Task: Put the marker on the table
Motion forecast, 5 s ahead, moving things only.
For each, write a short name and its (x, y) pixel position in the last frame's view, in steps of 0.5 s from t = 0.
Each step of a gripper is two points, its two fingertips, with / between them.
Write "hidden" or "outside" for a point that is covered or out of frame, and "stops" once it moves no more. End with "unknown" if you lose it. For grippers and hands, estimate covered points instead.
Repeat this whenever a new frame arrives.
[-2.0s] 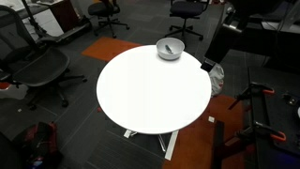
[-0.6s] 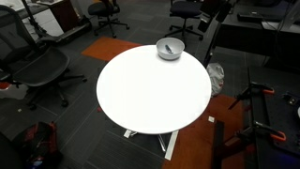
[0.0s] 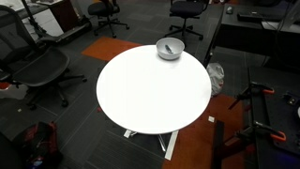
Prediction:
gripper: outside outside outside outside (190, 11)/(174, 12) (184, 22)/(170, 24) (180, 29)/(167, 31) (180, 32)/(167, 34) (177, 34)/(164, 37) (175, 38)/(162, 41) (174, 42)/(162, 45)

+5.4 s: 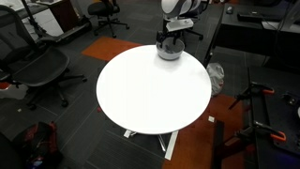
teal marker: (170, 51) (170, 51) (170, 51) (170, 51) (172, 49) (174, 42) (176, 38) (179, 41) (182, 46) (181, 51) (178, 59)
gripper: (174, 44)/(162, 47) (172, 48)/(164, 50) (169, 49)/(166, 50) (169, 49)/(166, 49) (169, 45)/(167, 45) (172, 38)/(170, 38) (173, 32)/(170, 32) (176, 34)/(173, 34) (177, 39)/(175, 40) (174, 43)/(172, 44) (171, 51)/(168, 53)

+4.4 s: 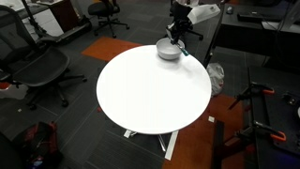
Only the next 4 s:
teal marker: (181, 49) (178, 57) (173, 67) (166, 76) (159, 85) (150, 92) (145, 96) (140, 98) (144, 97)
gripper: (175, 42)/(173, 43) (172, 49)/(169, 50) (166, 62)/(164, 63) (159, 70)/(157, 72) (154, 76)/(151, 79) (154, 74)/(146, 83) (154, 71)/(144, 81) (156, 66)/(145, 76) (169, 55)/(157, 64)

